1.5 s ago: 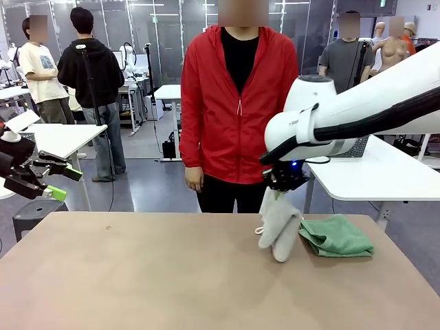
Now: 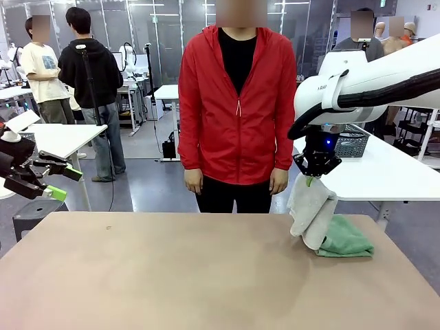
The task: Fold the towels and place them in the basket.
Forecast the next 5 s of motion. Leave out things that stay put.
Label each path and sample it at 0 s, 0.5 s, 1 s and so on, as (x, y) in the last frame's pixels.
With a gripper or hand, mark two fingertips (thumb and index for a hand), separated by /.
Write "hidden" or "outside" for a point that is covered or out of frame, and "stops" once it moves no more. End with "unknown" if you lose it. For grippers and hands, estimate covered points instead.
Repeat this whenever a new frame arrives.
white towel: (312, 210) (314, 209) (317, 209) (323, 211) (331, 220) (335, 223) stops
hand on the left: (201, 189)/(199, 195) (201, 189)/(199, 195) (202, 189)/(199, 194) (203, 188)/(200, 193) (203, 188)/(201, 193) (205, 188)/(202, 193) (209, 187)/(206, 193) (222, 187)/(219, 193) (229, 187)/(226, 192) (227, 190)/(224, 196) (220, 200)/(217, 206)
hand on the right: (270, 189)/(272, 195) (270, 189)/(271, 195) (270, 189)/(271, 194) (270, 188)/(271, 194) (271, 188)/(272, 194) (272, 189)/(274, 195) (276, 190)/(278, 195) (285, 189)/(285, 194) (288, 189)/(289, 194) (288, 191)/(289, 197) (288, 196)/(288, 202)
robot's right gripper: (312, 185)/(310, 185) (311, 187)/(310, 187) (317, 184)/(316, 184) (325, 190)/(324, 189) (338, 206)/(337, 205) (348, 215)/(346, 214) (354, 220)/(342, 212) (370, 216)/(350, 208) (378, 161)/(352, 156) (406, 109)/(368, 108) (411, 112)/(372, 111)

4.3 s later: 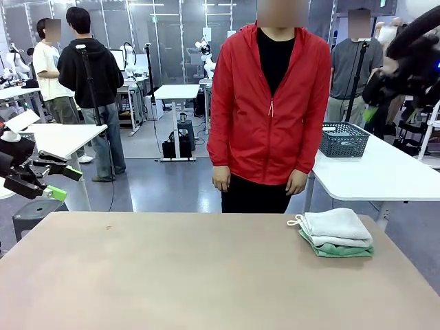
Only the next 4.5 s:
white towel: (335, 227) (335, 227) (335, 227) (335, 227) (335, 227) (330, 221) (344, 155) (349, 128) (346, 128) (342, 132)
green towel: (336, 237) (336, 237) (336, 237) (336, 237) (336, 237) (332, 232) (343, 162) (345, 133) (343, 134) (341, 140)
hand on the left: (229, 186)/(225, 192) (224, 197)/(221, 202) (214, 206)/(211, 212) (204, 212)/(200, 218) (198, 212)/(194, 220) (202, 214)/(198, 222) (245, 212)/(240, 219) (284, 190)/(276, 196) (290, 183)/(284, 190) (289, 183)/(286, 190)
hand on the right: (287, 190)/(287, 195) (290, 193)/(291, 199) (284, 201)/(284, 207) (295, 205)/(298, 209) (324, 210)/(337, 210) (329, 211)/(347, 208) (341, 142)/(343, 144) (339, 120)/(338, 126) outside outside
robot's right gripper: (398, 123)/(364, 120) (411, 108)/(372, 107) stops

